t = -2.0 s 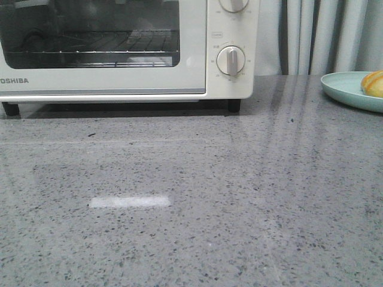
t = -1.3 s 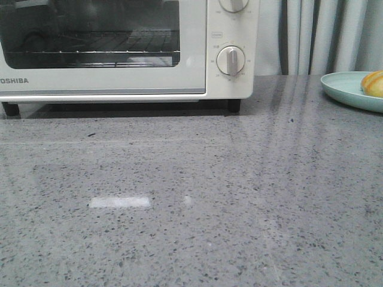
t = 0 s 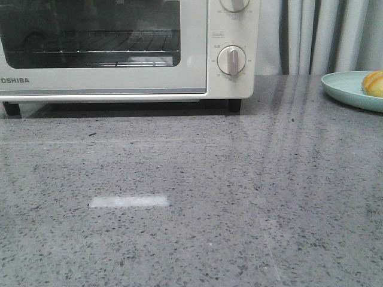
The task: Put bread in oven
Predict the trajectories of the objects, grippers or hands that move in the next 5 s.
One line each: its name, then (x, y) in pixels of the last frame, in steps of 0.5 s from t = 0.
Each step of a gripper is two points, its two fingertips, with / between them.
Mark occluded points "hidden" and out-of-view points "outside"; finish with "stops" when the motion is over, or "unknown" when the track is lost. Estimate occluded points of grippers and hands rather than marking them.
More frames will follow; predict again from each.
oven door with glass window: (102, 47) (102, 47) (102, 47) (101, 68) (101, 105) (101, 127) stops
golden croissant: (376, 84) (376, 84) (376, 84) (376, 84) (376, 84) (376, 84) (376, 84) (375, 83) (374, 82) (369, 29) hidden
right gripper: outside outside outside outside outside outside outside outside (358, 65)/(382, 77) (357, 15)/(382, 45) outside

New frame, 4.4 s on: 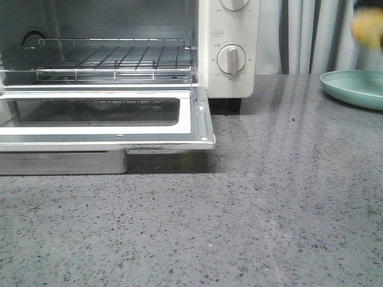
golden croissant: (369, 29) hidden (49, 20) (75, 30) (95, 43) (88, 44) stops
right gripper: (357, 15)/(382, 45) outside (39, 12)/(74, 42) (50, 16)/(95, 50) (90, 51)/(135, 47) (65, 49)/(114, 45) outside outside outside outside outside

